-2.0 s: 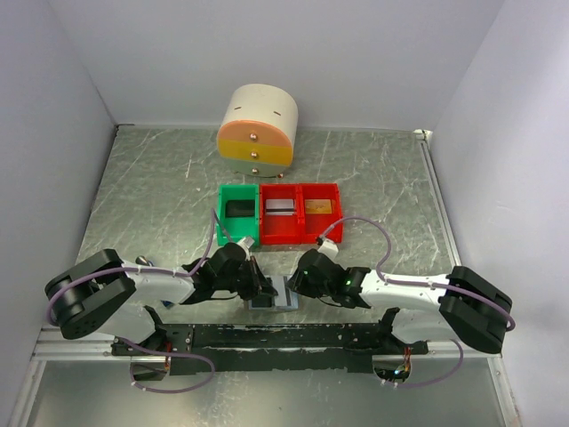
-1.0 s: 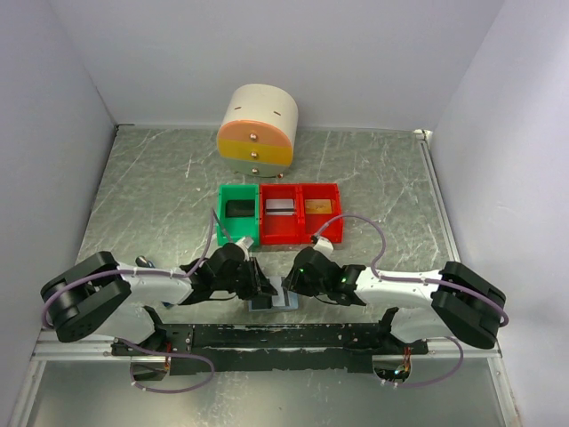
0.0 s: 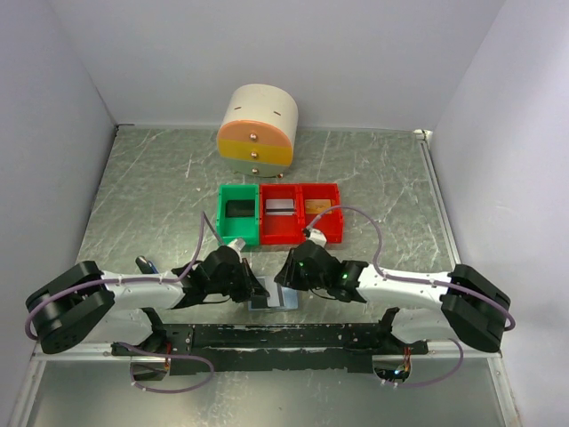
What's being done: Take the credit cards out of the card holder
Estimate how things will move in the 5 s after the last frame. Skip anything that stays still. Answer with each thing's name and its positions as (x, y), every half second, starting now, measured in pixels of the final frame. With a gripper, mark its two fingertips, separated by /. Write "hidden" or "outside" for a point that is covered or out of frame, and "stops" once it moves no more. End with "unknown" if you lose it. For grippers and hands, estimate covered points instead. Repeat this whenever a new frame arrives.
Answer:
silver card with black stripe: (273, 292) (273, 292) (271, 291) (257, 287) (243, 265) (239, 250) (258, 254) (259, 254) (259, 254) (259, 254) (267, 241)
robot's left gripper: (268, 293)/(268, 293) (268, 294)/(271, 292) (272, 292)/(272, 292) (256, 287)/(256, 287) (243, 269)/(243, 269) (242, 256)/(242, 256) (252, 259)/(252, 259) stops
robot's right gripper: (276, 279)/(283, 280) (277, 286)/(284, 287) (279, 287)/(286, 289) (279, 280)/(289, 282) (274, 268)/(292, 270) (290, 254)/(305, 257) (277, 255)/(282, 254) (262, 257)/(264, 256) stops

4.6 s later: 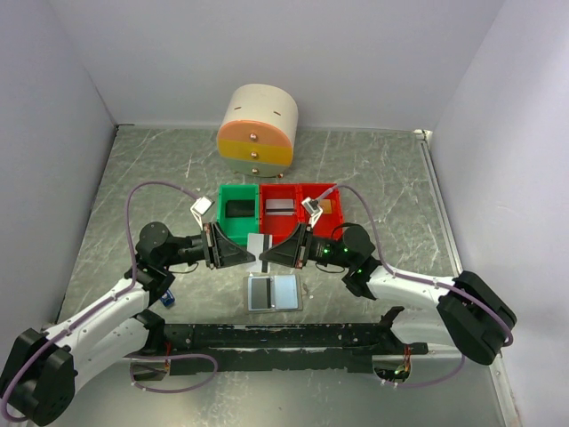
silver card with black stripe: (260, 254) (268, 239) (276, 224) (283, 212) hidden hidden hidden hidden hidden hidden (277, 207)
robot's left gripper: (254, 258)/(254, 258) (254, 258)/(254, 258) (220, 229)/(239, 230) (182, 220)/(210, 214) (166, 222)/(196, 217) (163, 222)/(193, 215) (163, 222)/(193, 215) (163, 221)/(193, 215) (163, 222)/(193, 215) (164, 222)/(194, 216) (169, 223)/(199, 217)
robot's right gripper: (259, 256)/(259, 255) (260, 254)/(260, 254) (282, 227)/(283, 227) (289, 217)/(290, 216) (279, 214)/(279, 213) (279, 205)/(279, 204) (280, 201)/(280, 200) (281, 204)/(281, 200) (281, 207)/(283, 194) (282, 215)/(284, 197) (278, 192)/(294, 175)

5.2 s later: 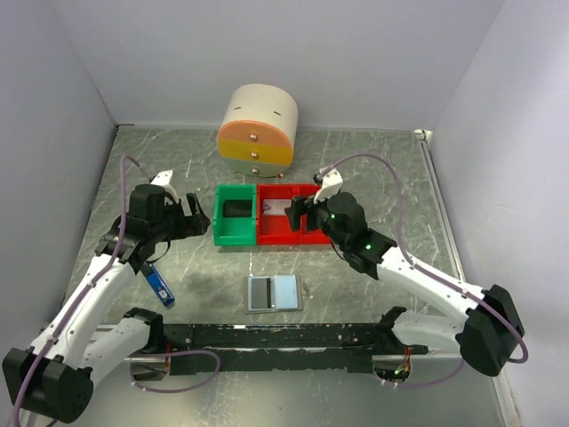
black card: (260, 294) (260, 294) (260, 294) (260, 294) (261, 293) (262, 293) (267, 293) (268, 294) (270, 293) (269, 293) (274, 288)
robot's left gripper: (182, 225)/(209, 221) (207, 243)/(228, 239) (237, 274)/(252, 273) (248, 286)/(256, 285) (249, 295)/(255, 295) stops
robot's right gripper: (285, 209)/(311, 200) (280, 259)/(299, 262) (273, 277)/(282, 279) (269, 285)/(274, 287) (267, 286)/(272, 288) (268, 287)/(269, 288) (275, 287)/(276, 288) (270, 288)/(273, 290) (272, 288)/(273, 288) (271, 290)/(274, 292) (278, 286)/(279, 286)

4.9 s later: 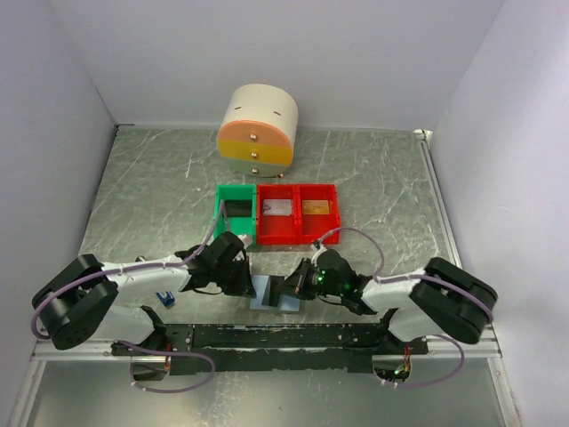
black card: (273, 291) (284, 264) (269, 251) (244, 217) hidden hidden hidden hidden hidden hidden hidden
robot's left gripper: (254, 295)/(255, 295) (239, 286)/(251, 286) (206, 242)/(235, 242) (160, 223)/(190, 216) (143, 224)/(174, 212) (126, 226)/(158, 210) (123, 226)/(154, 210) (124, 226)/(155, 210) (128, 226)/(160, 211) (161, 223)/(190, 216) (233, 266)/(253, 269)
robot's right gripper: (276, 288)/(276, 289) (286, 263)/(287, 263) (271, 249)/(272, 249) (244, 218)/(245, 217) (235, 205)/(236, 204) (237, 206)/(238, 205) (239, 204)/(239, 203) (242, 207)/(246, 197) (238, 210)/(246, 195) (258, 211)/(275, 205) (268, 294)/(279, 294)

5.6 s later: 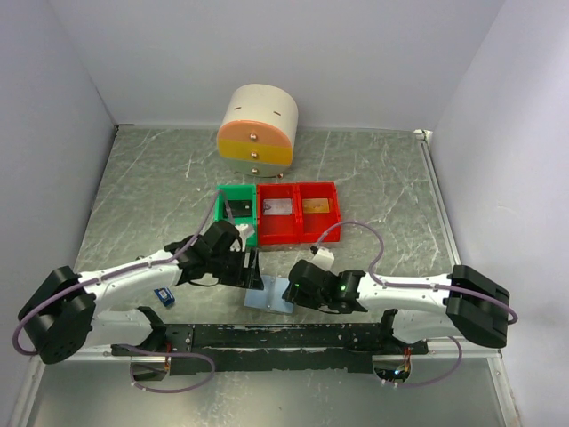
robot's left gripper: (245, 284)/(263, 287) (248, 290)/(257, 292) (254, 293)/(255, 293) (261, 291)/(261, 291) (267, 293)/(267, 293) (228, 280)/(251, 283) (177, 232)/(208, 226) (144, 221)/(176, 210) (141, 221)/(174, 210) (144, 227)/(176, 216) (124, 214)/(158, 201)
robot's right gripper: (284, 296)/(295, 299) (283, 296)/(291, 298) (279, 294)/(282, 295) (277, 295)/(279, 295) (277, 294)/(280, 295) (288, 267)/(306, 272) (336, 207)/(367, 212) (358, 178)/(393, 184) (348, 185)/(382, 185) (300, 256)/(320, 254) (355, 169)/(392, 172)

